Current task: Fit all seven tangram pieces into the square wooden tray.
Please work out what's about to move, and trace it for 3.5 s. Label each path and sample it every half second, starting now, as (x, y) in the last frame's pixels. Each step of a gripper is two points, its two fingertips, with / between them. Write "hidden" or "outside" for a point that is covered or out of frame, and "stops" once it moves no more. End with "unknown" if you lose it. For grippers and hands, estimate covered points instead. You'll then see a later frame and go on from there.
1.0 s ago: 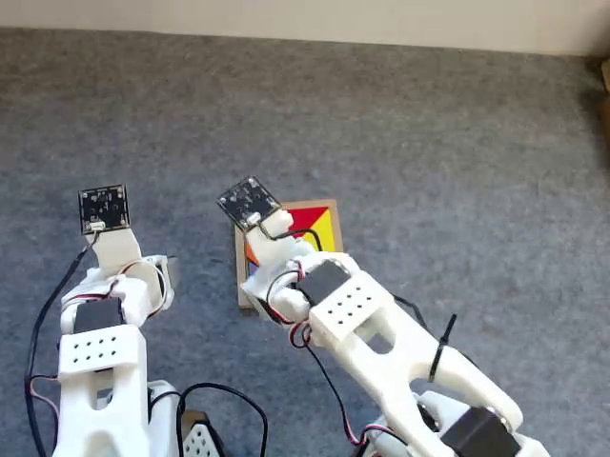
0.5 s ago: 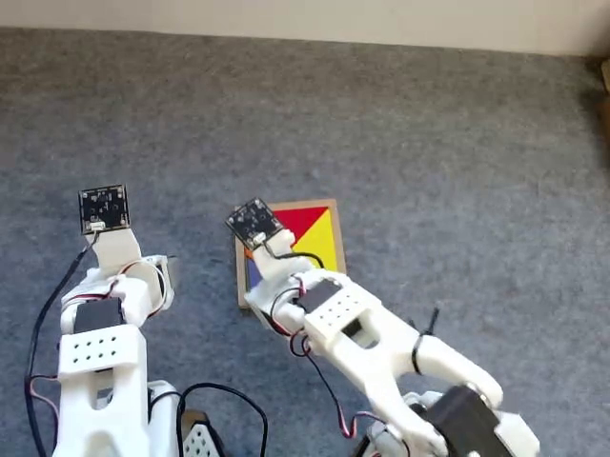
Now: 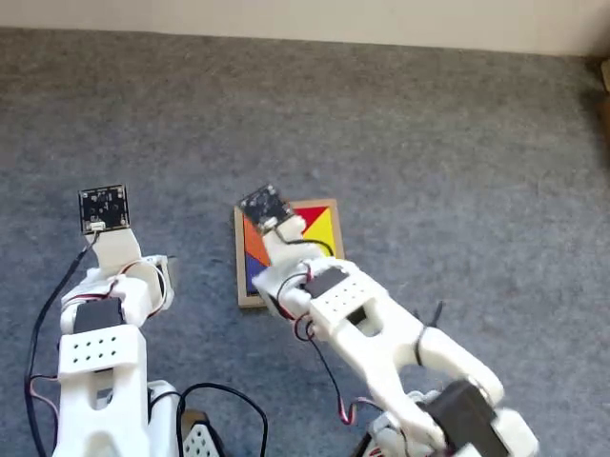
left gripper: (162, 278)/(139, 278) (159, 274)/(138, 274) (154, 274)/(138, 276) (166, 290)/(151, 291) (192, 303)/(178, 302) (198, 314)/(183, 312) (198, 324)/(184, 322) (198, 334)/(184, 332)
right gripper: (274, 277)/(287, 268) (308, 252)/(322, 247) (347, 266)/(361, 266) (364, 283)/(379, 285) (389, 288)/(404, 291) (394, 298)/(410, 301) (395, 310)/(411, 312) (395, 321)/(412, 323)

